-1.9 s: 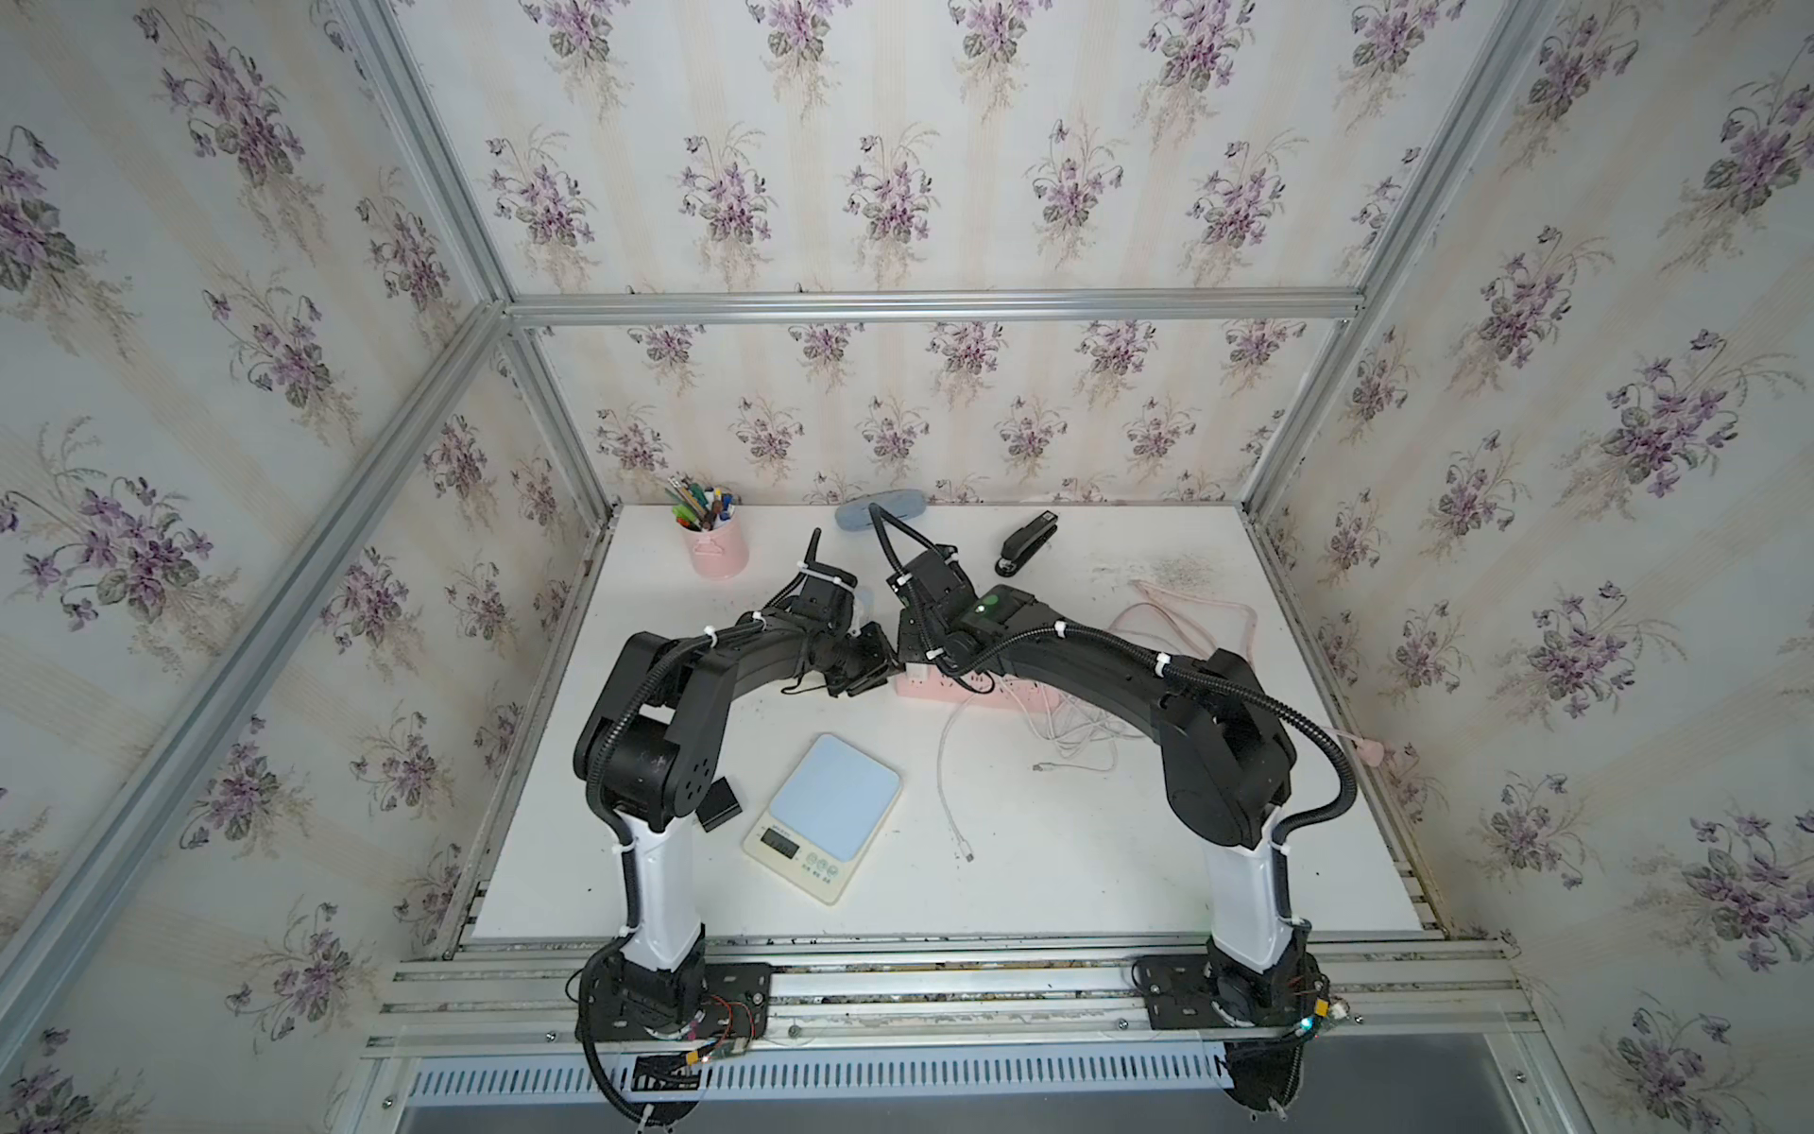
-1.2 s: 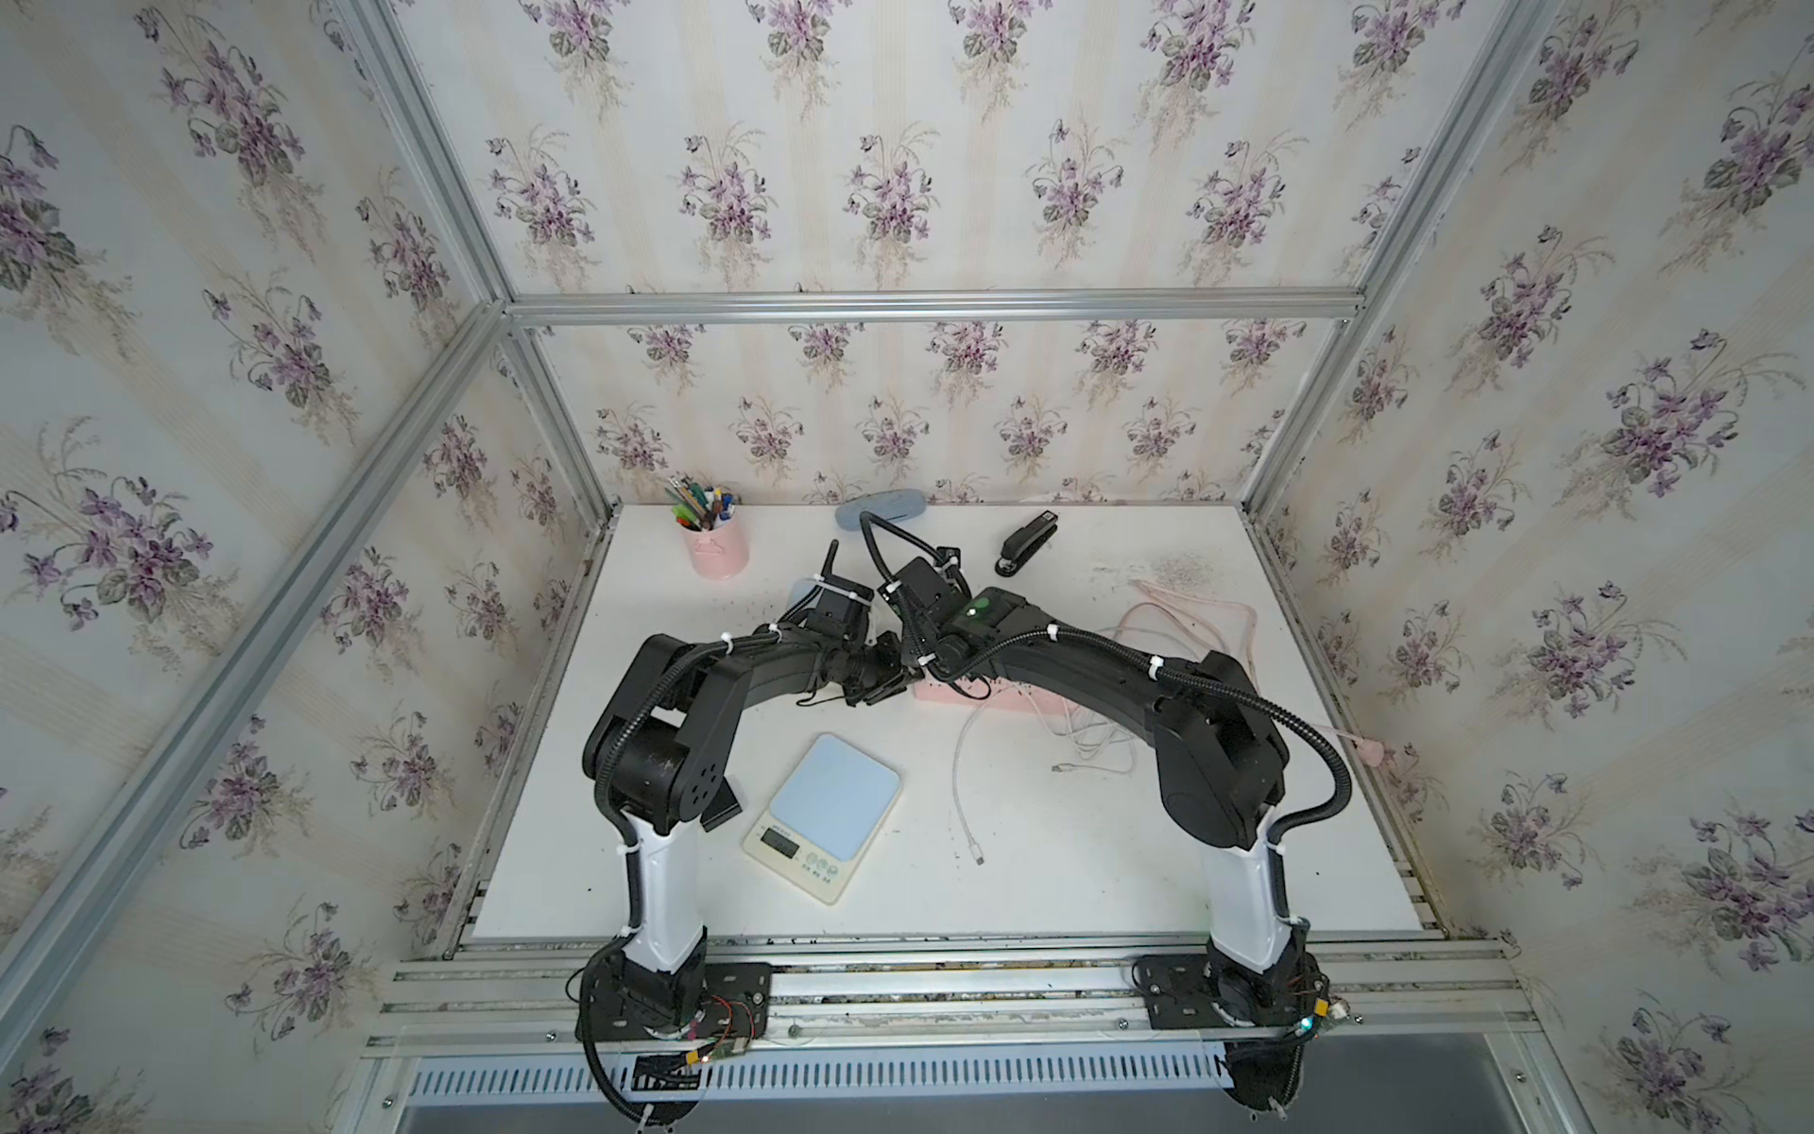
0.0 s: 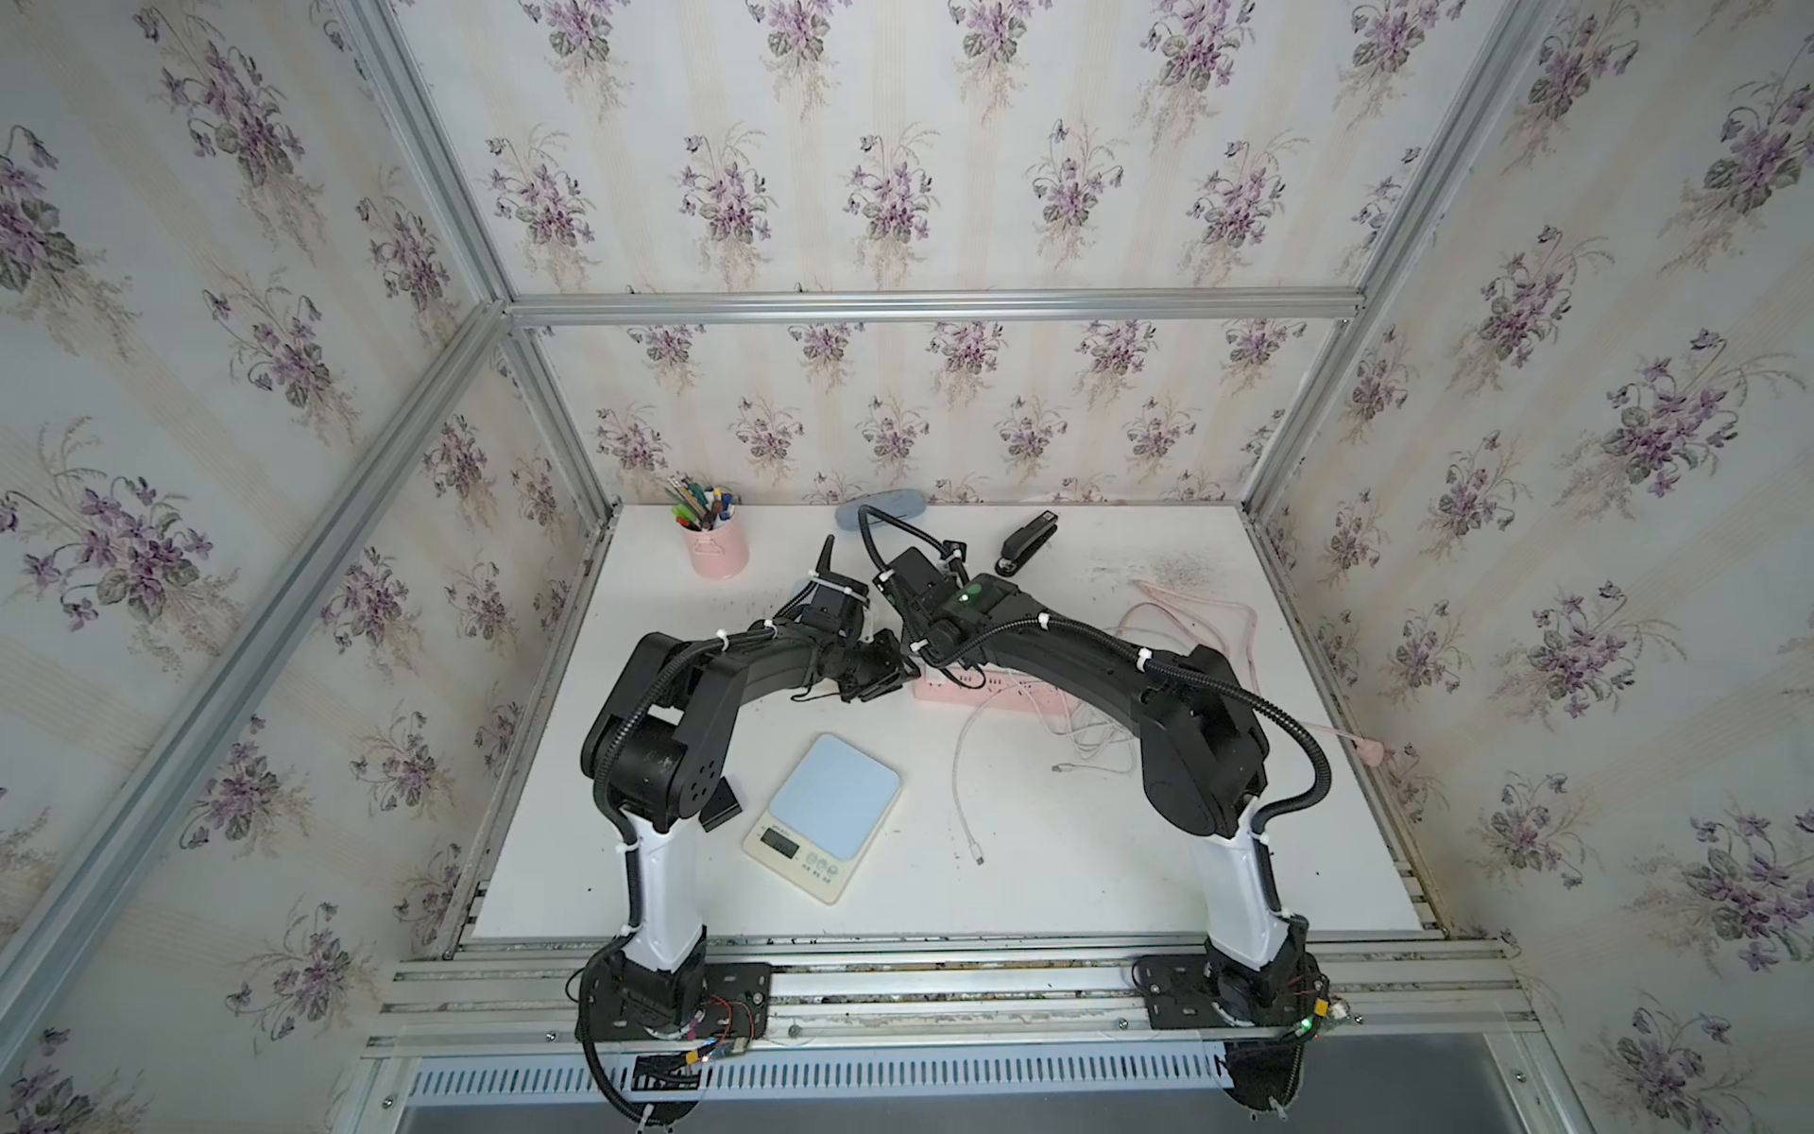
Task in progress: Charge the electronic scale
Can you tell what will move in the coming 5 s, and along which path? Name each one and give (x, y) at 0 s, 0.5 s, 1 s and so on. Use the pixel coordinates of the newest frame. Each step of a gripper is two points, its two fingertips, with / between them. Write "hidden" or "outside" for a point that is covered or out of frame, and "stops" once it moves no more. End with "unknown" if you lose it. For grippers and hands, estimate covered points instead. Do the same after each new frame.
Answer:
robot's left gripper: (902, 683)/(919, 673) (901, 684)/(919, 674) (905, 683)/(924, 674) (905, 684)/(924, 676) (904, 684)/(924, 675) (889, 651)/(912, 646) (918, 632)/(944, 636) (926, 631)/(946, 635) stops
robot's right gripper: (939, 632)/(941, 632) (943, 635)/(944, 635) (938, 635)/(940, 635) (938, 638)/(940, 638) (928, 643)/(943, 644) (904, 598)/(931, 602) (1027, 602)/(1052, 612) (1039, 642)/(1063, 651) (1037, 662)/(1058, 670) (1017, 677)/(1036, 683) (1007, 696)/(1020, 699)

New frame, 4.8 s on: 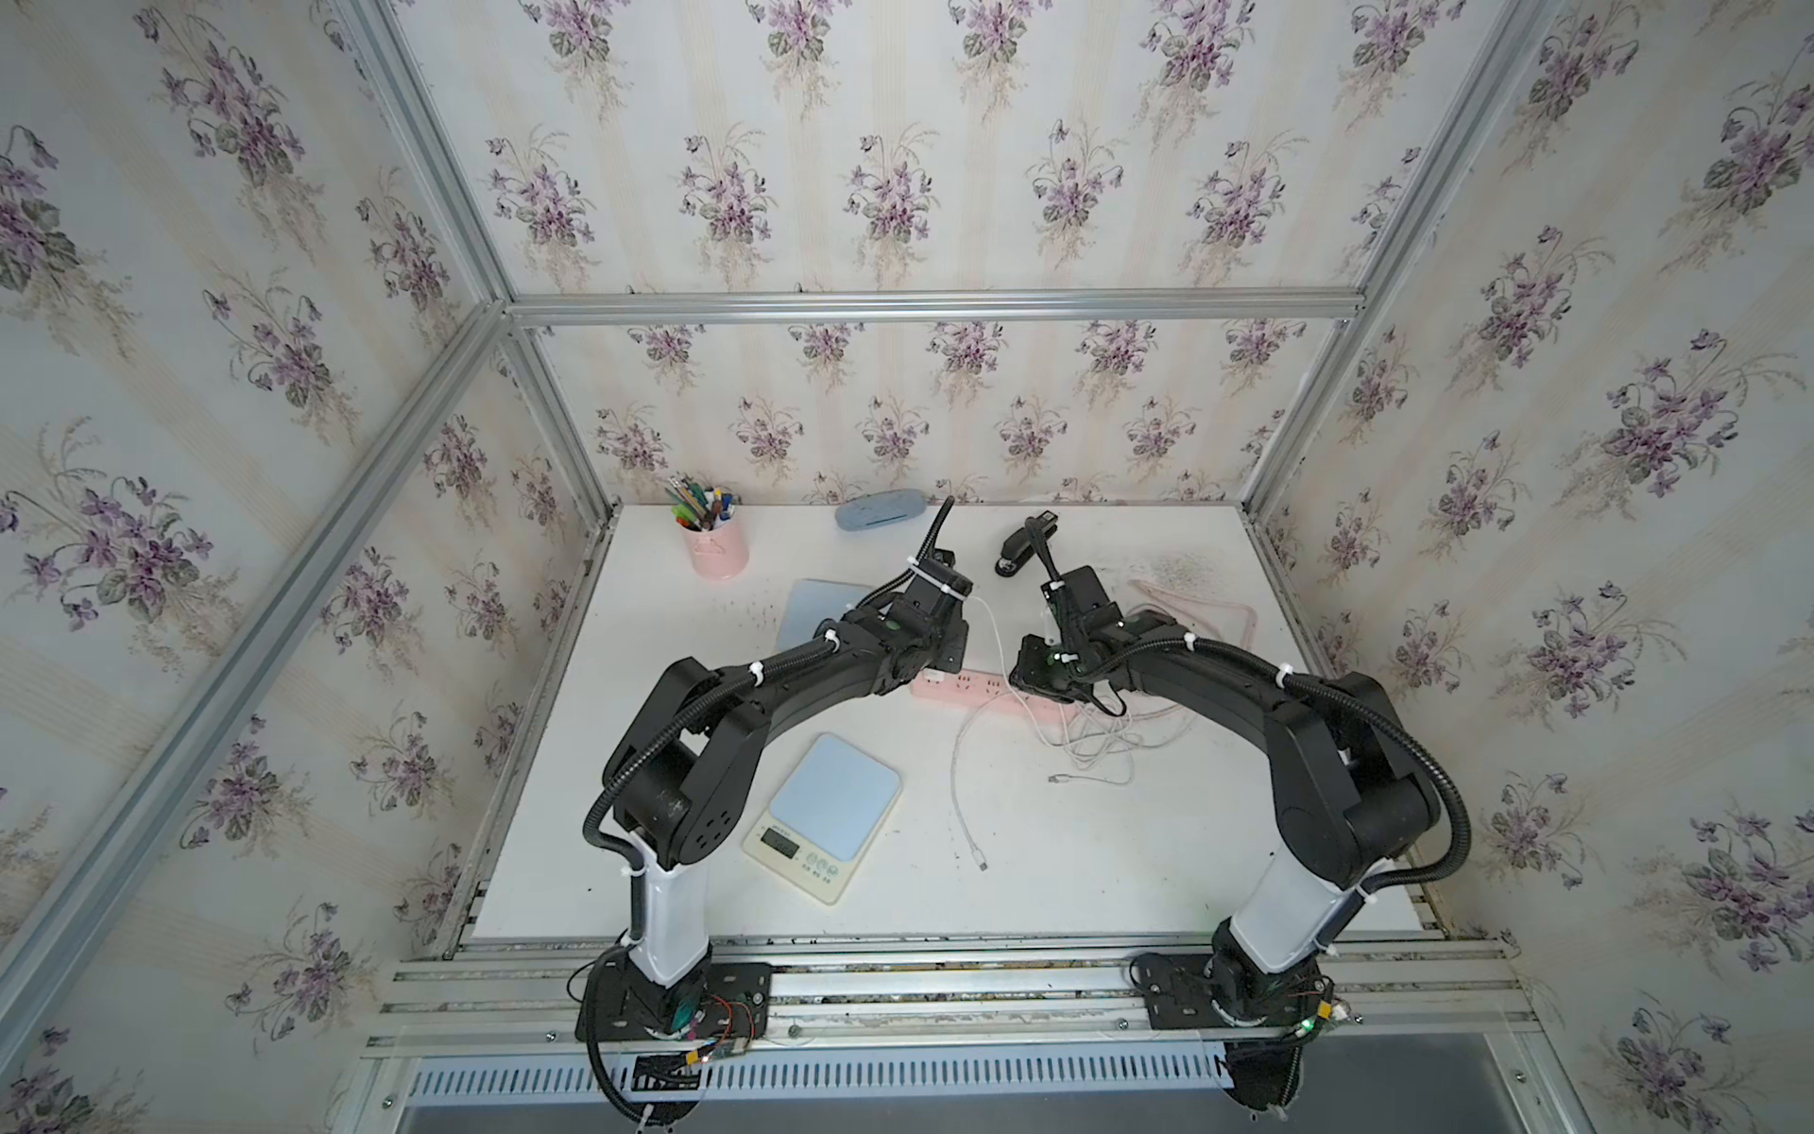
white charging cable: (1077, 734) (1073, 736) (1070, 736) (1064, 734) (1059, 731) (1051, 728) (1040, 725) (1029, 724) (1021, 727) (1007, 727) (996, 723)
robot's left gripper: (937, 637)/(941, 638) (930, 647)/(934, 648) (930, 648)/(935, 648) (932, 651)/(937, 652) (913, 650)/(955, 658) (874, 619)/(924, 626) (849, 688)/(899, 696) (853, 698)/(902, 707) (845, 726)/(893, 736) (859, 711)/(906, 721) (899, 729)/(936, 754)
robot's right gripper: (1013, 679)/(1029, 684) (951, 717)/(959, 718) (941, 715)/(946, 716) (933, 714)/(937, 715) (948, 703)/(950, 703) (972, 672)/(996, 675) (1018, 734)/(1049, 731) (994, 744)/(1030, 733) (945, 707)/(946, 707) (949, 662)/(956, 659) (1027, 711)/(1054, 704)

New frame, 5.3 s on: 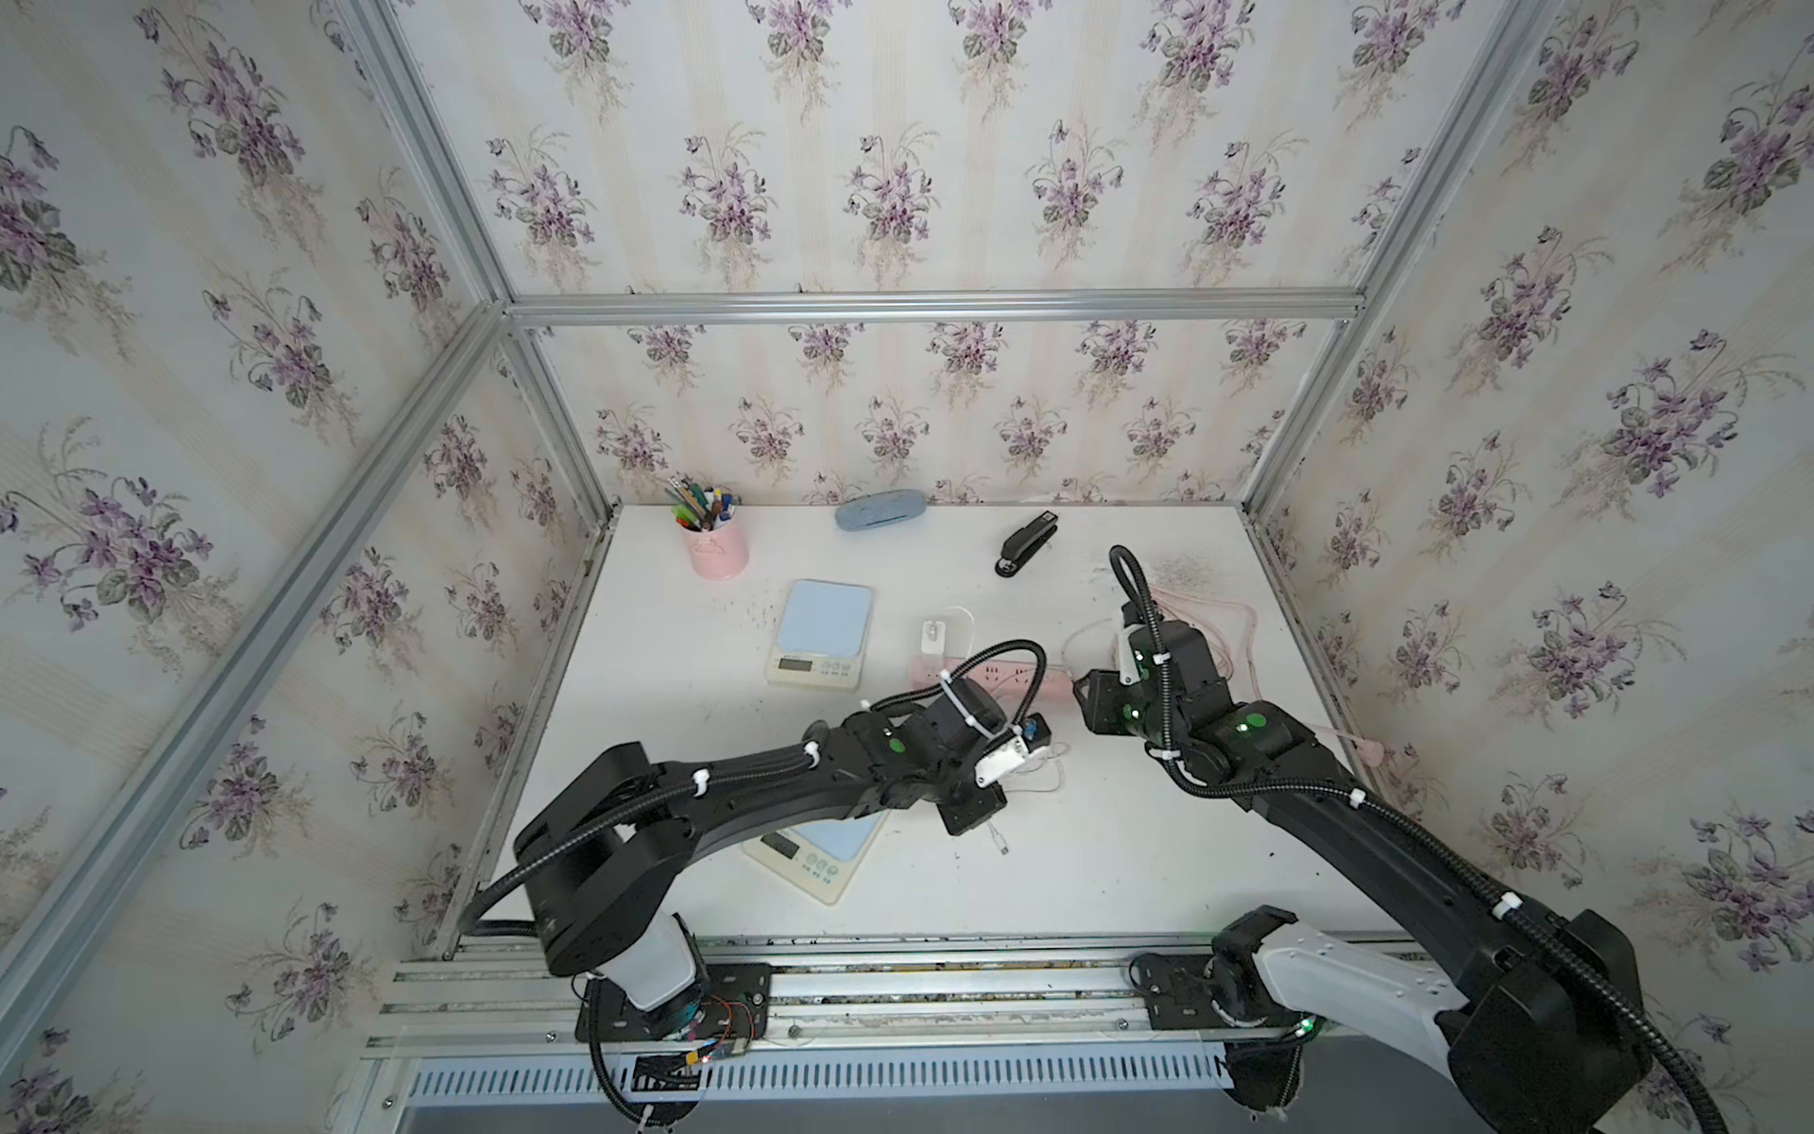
white charging cable: (1003, 723) (1003, 723) (995, 724) (984, 726) (978, 725) (974, 724) (972, 723) stops
robot's left gripper: (985, 774)/(999, 803) (991, 787)/(1001, 810) (995, 784)/(997, 788) (962, 725)/(963, 730) (941, 736)/(942, 739) (932, 732)/(934, 735) (942, 720)/(943, 724) (896, 671)/(915, 696) (906, 648)/(919, 649) (924, 658)/(934, 656) (928, 658)/(930, 657)
robot's right gripper: (1079, 685)/(1106, 687) (1079, 689)/(1106, 691) (1082, 681)/(1110, 679) (1007, 690)/(1033, 659) (964, 724)/(978, 689) (940, 742)/(949, 703) (966, 735)/(977, 696) (962, 708)/(962, 707) (952, 696)/(953, 696) (957, 680)/(957, 680) (949, 689)/(957, 676)

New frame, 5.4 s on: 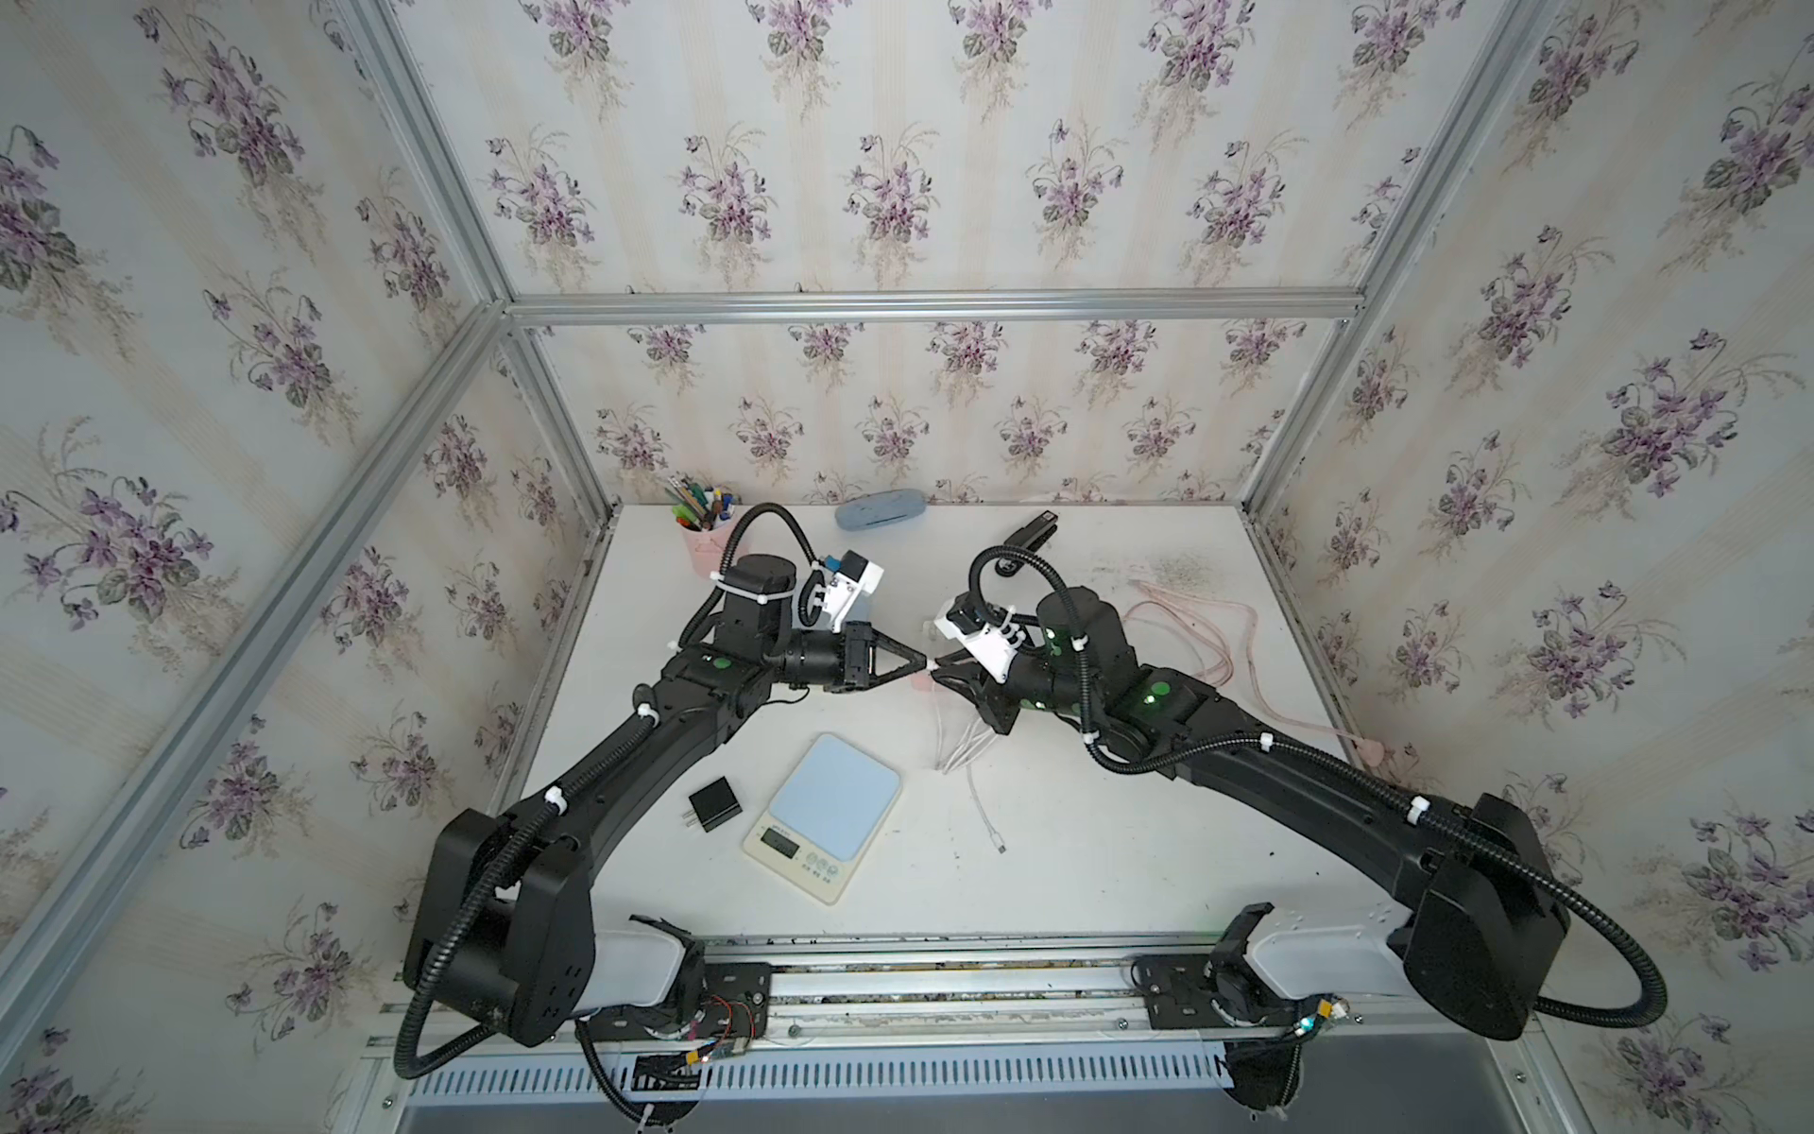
electronic scale with blue top: (819, 632) (819, 632) (815, 634) (810, 642) (806, 651) (801, 658) stops
robot's left gripper: (924, 663)/(925, 662) (872, 636)/(892, 632) (765, 632)/(793, 617) (764, 632)/(795, 620) (761, 655)/(792, 647) (748, 696)/(781, 689) (728, 676)/(762, 666) (739, 688)/(771, 677) stops
robot's right gripper: (935, 672)/(939, 664) (906, 668)/(906, 668) (858, 655)/(858, 655) (887, 688)/(887, 688) (866, 695)/(867, 695) (862, 715)/(862, 715) (866, 719)/(866, 718) (851, 715)/(852, 715) (850, 716)/(850, 716) (854, 713)/(855, 713) (846, 730)/(846, 730)

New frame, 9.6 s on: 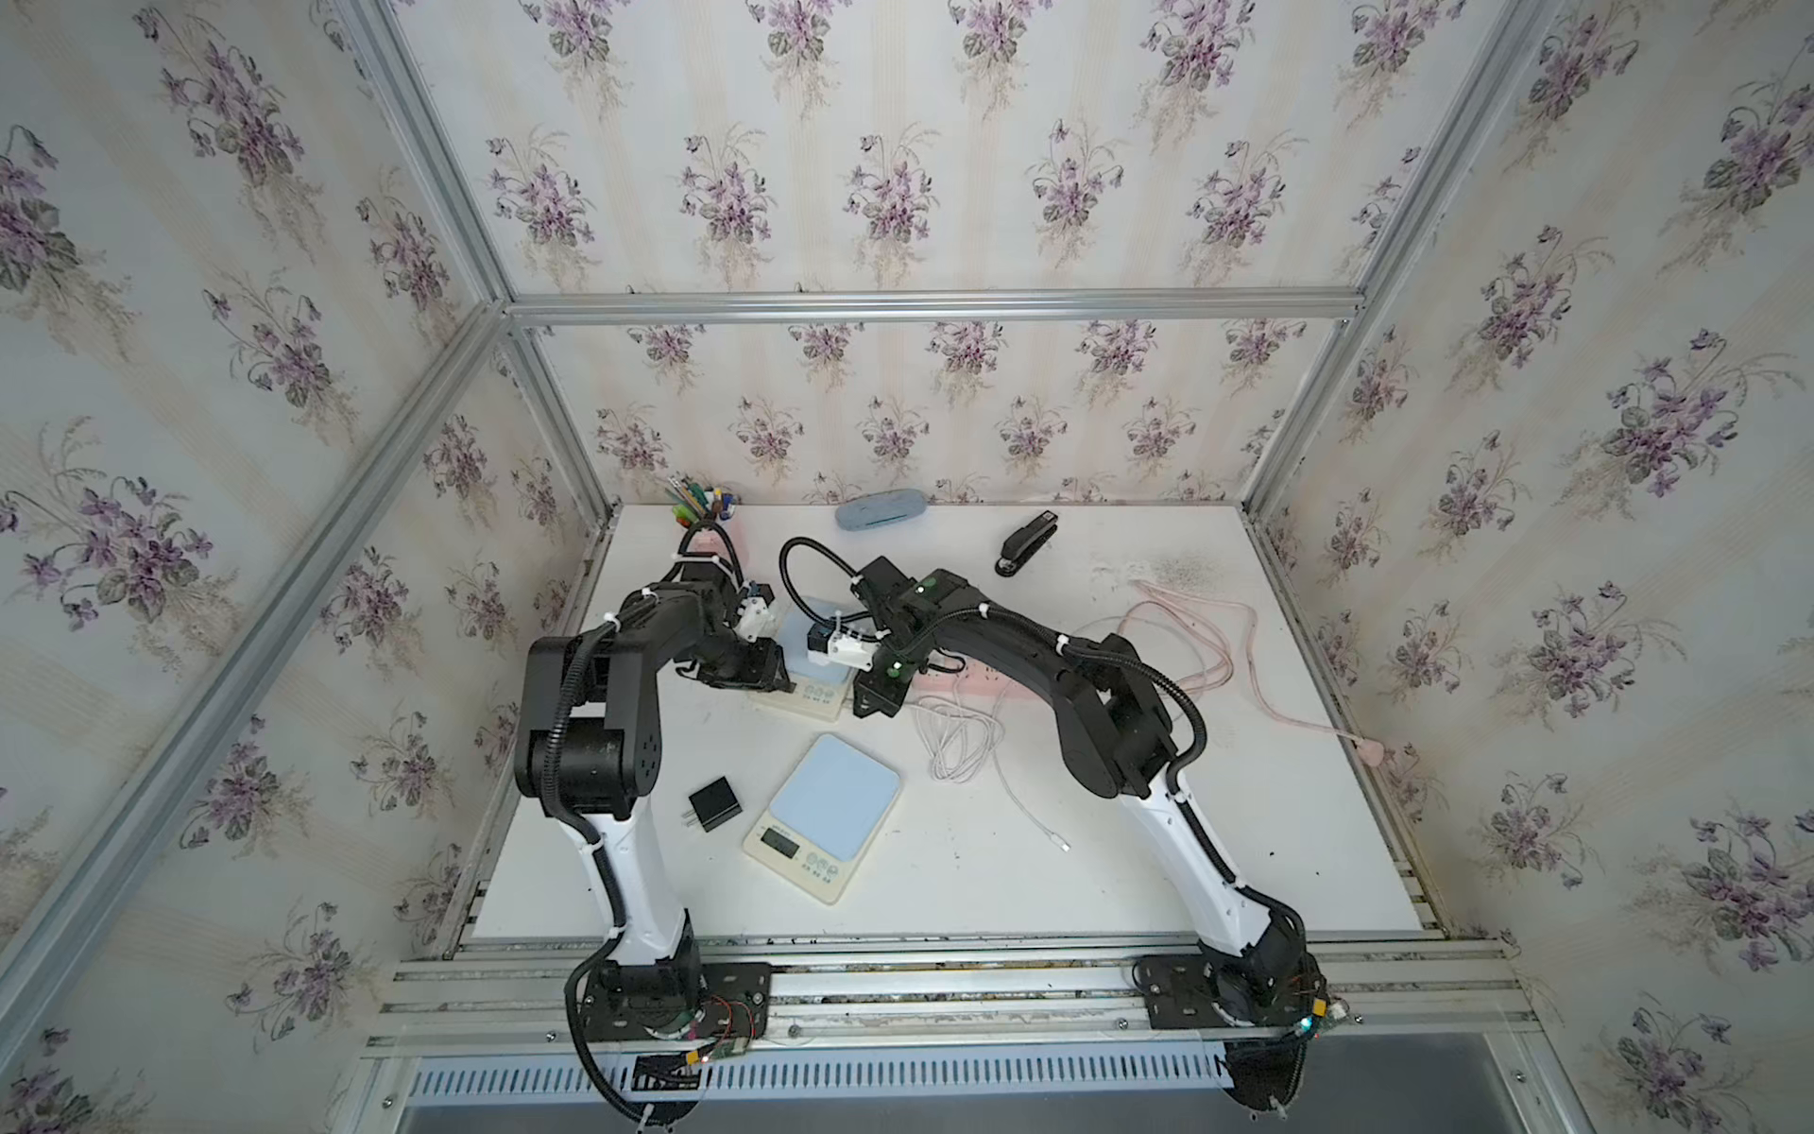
electronic scale with blue top: (811, 661) (811, 660) (811, 658) (811, 658) (811, 662) (811, 667) (811, 669) (812, 671) (813, 672) (810, 654) (805, 621)
robot's left gripper: (761, 690)/(790, 692) (761, 691)/(791, 693) (762, 693)/(791, 695) (763, 691)/(790, 694) (764, 689)/(790, 694) (764, 688)/(791, 693) (763, 684)/(791, 691) (763, 688)/(790, 696) (765, 691)/(790, 697) (747, 661)/(782, 662) (724, 620)/(768, 618)
robot's right gripper: (855, 711)/(855, 711) (861, 714)/(861, 713) (860, 707)/(862, 705) (862, 700)/(862, 700) (861, 700)/(861, 700) (860, 709)/(860, 708) (850, 722)/(850, 722) (851, 728)/(851, 728) (850, 729)/(850, 729) (832, 692)/(843, 676) (814, 608)/(830, 584)

